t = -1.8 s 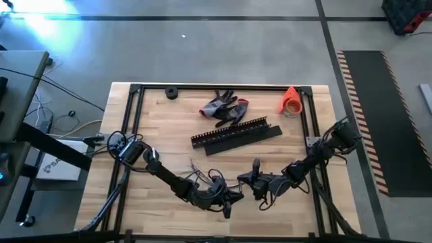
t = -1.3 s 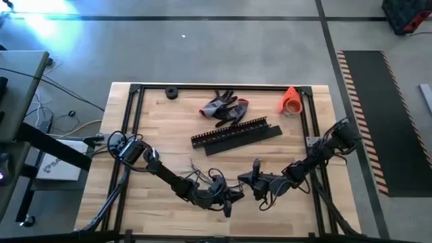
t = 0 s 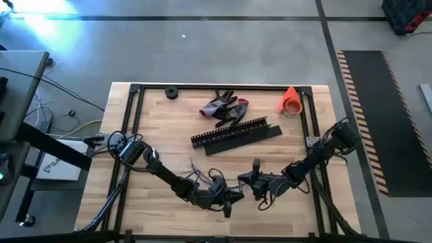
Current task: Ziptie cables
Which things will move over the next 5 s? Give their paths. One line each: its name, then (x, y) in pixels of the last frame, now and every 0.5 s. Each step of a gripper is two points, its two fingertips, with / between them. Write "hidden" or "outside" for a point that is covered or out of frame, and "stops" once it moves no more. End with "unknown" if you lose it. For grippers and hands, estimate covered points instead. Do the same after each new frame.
left gripper: (244, 196)/(243, 194) (244, 196)/(243, 194) (244, 194)/(243, 192) (243, 193)/(242, 190) (243, 192)/(242, 190) (243, 195)/(241, 193) (242, 198)/(241, 195) (242, 194)/(240, 191) (242, 185)/(240, 183) (242, 183)/(240, 181) (242, 182)/(240, 180)
right gripper: (238, 177)/(238, 179) (238, 178)/(238, 180) (239, 179)/(239, 181) (239, 180)/(239, 183) (238, 181)/(238, 184) (236, 183)/(236, 185) (237, 188)/(237, 190) (240, 181)/(241, 186) (249, 178)/(249, 189) (248, 177)/(248, 188) (245, 176)/(245, 184)

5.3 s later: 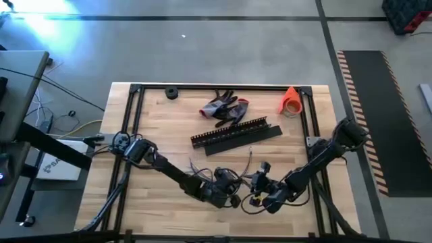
multicolored wire bundle: (222, 180) (225, 187) (228, 191) (232, 192) (234, 192) (234, 192) (233, 192) (233, 191) stops
black zip tie: (243, 180) (244, 184) (245, 187) (245, 187) (246, 188) (245, 188) (245, 190) stops
left gripper: (242, 181)/(240, 179) (244, 187)/(242, 185) (245, 190)/(243, 188) stops
right gripper: (244, 175)/(243, 182) (244, 177)/(244, 181) (245, 179)/(246, 182) (247, 183)/(247, 185) (248, 186)/(248, 188) (248, 186)/(248, 188) (248, 187)/(248, 189) (248, 189)/(247, 191) (248, 190)/(247, 192) (247, 188)/(246, 194) (246, 186)/(245, 195)

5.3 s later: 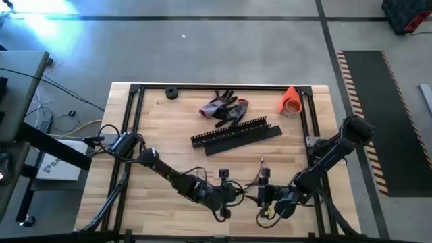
multicolored wire bundle: (232, 188) (232, 188) (232, 188) (228, 186) (227, 186) (227, 186) (229, 190) (231, 194) (233, 195) (235, 195) (238, 196)
black zip tie: (246, 192) (246, 191) (248, 191) (250, 191) (251, 190) (251, 191) (261, 197) (270, 204) (274, 205) (276, 204) (277, 204)
left gripper: (242, 192)/(241, 190) (243, 191)/(241, 189) (242, 191)/(240, 189) (240, 190)/(238, 188) (240, 189)/(239, 187) (240, 190)/(239, 188) (239, 189)/(238, 187) (238, 188)/(237, 186) (234, 192)/(231, 187) (230, 196)/(225, 188) (226, 200)/(219, 189)
right gripper: (246, 185)/(245, 196) (245, 187)/(245, 192) (249, 191)/(249, 193) (277, 205)/(276, 208) (267, 196)/(265, 201) (247, 187)/(246, 196) (265, 199)/(265, 205) (284, 211)/(283, 214) (284, 206)/(283, 211) (280, 196)/(278, 204) (276, 187)/(273, 198)

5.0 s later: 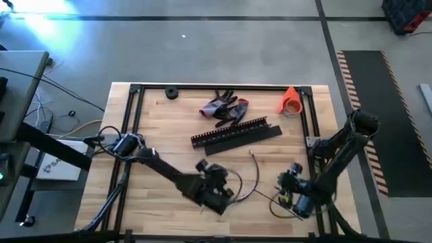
black zip tie: (277, 204) (277, 208) (276, 211) (276, 211) (276, 211) (276, 211) (270, 217) (270, 217) (270, 217) (270, 217) (261, 220)
black slotted cable duct: (230, 132) (230, 132) (228, 136) (224, 147) (219, 157) (214, 169) (227, 173) (222, 169) stops
left gripper: (226, 200)/(219, 189) (220, 164)/(216, 154) (216, 145)/(214, 136) (215, 153)/(214, 145) (215, 161)/(215, 153) (212, 172)/(211, 165) (223, 177)/(223, 169) (218, 177)/(218, 163) (211, 196)/(209, 180) (218, 207)/(211, 194) (219, 205)/(215, 200)
right gripper: (276, 187)/(273, 198) (263, 184)/(263, 195) (257, 182)/(259, 192) (261, 182)/(262, 192) (265, 182)/(266, 192) (264, 181)/(265, 192) (265, 182)/(265, 193) (263, 183)/(264, 194) (266, 175)/(269, 187) (262, 172)/(269, 184) (262, 182)/(265, 187)

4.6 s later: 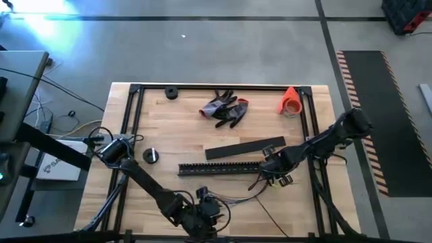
multicolored wire bundle: (242, 196) (240, 202) (239, 206) (240, 203) (240, 197) (240, 192) (234, 184) (226, 175) (220, 168) stops
black zip tie: (270, 217) (259, 221) (249, 226) (247, 225) (246, 220) (246, 216) (240, 209) (233, 202) (226, 197) stops
left gripper: (220, 209)/(212, 196) (219, 204)/(216, 201) (229, 210)/(227, 207) (229, 208)/(227, 205) (222, 203)/(220, 200) (215, 197)/(213, 195) (206, 188)/(204, 186) (197, 178)/(195, 175) (189, 170)/(188, 168) (186, 171)/(185, 169) (184, 171)/(182, 168)
right gripper: (261, 171)/(269, 184) (263, 185)/(265, 188) (262, 188)/(263, 191) (265, 186)/(267, 189) (272, 183)/(273, 186) (279, 181)/(280, 183) (273, 175)/(274, 178) (263, 169)/(264, 172) (255, 164)/(256, 167) stops

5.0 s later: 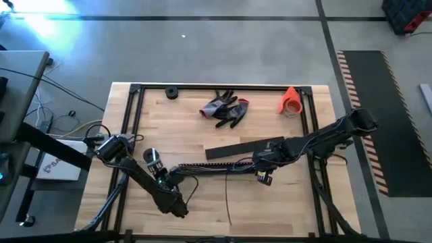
black zip tie: (227, 198) (221, 198) (223, 197) (223, 196) (223, 195) (223, 195) (223, 195) (223, 195) (223, 195) (223, 195) (219, 192)
flat black duct cover: (246, 148) (246, 148) (246, 148) (246, 148) (246, 148) (246, 148) (246, 148) (244, 145) (244, 140) (257, 148) (260, 155)
left gripper: (184, 171)/(182, 168) (177, 169)/(175, 166) (182, 169)/(180, 167) (188, 170)/(184, 165) (196, 171)/(189, 162) (211, 167)/(205, 155) (213, 159)/(209, 149) (207, 150)/(205, 141) (204, 151)/(200, 140) (196, 169)/(196, 161) (193, 168)/(194, 161)
right gripper: (253, 165)/(254, 168) (249, 167)/(250, 169) (249, 166)/(250, 170) (251, 157)/(252, 165) (255, 142)/(254, 156) (241, 139)/(245, 158) (239, 140)/(242, 155) (237, 139)/(238, 151) (240, 134)/(238, 144) (253, 140)/(250, 151) (256, 146)/(252, 156)

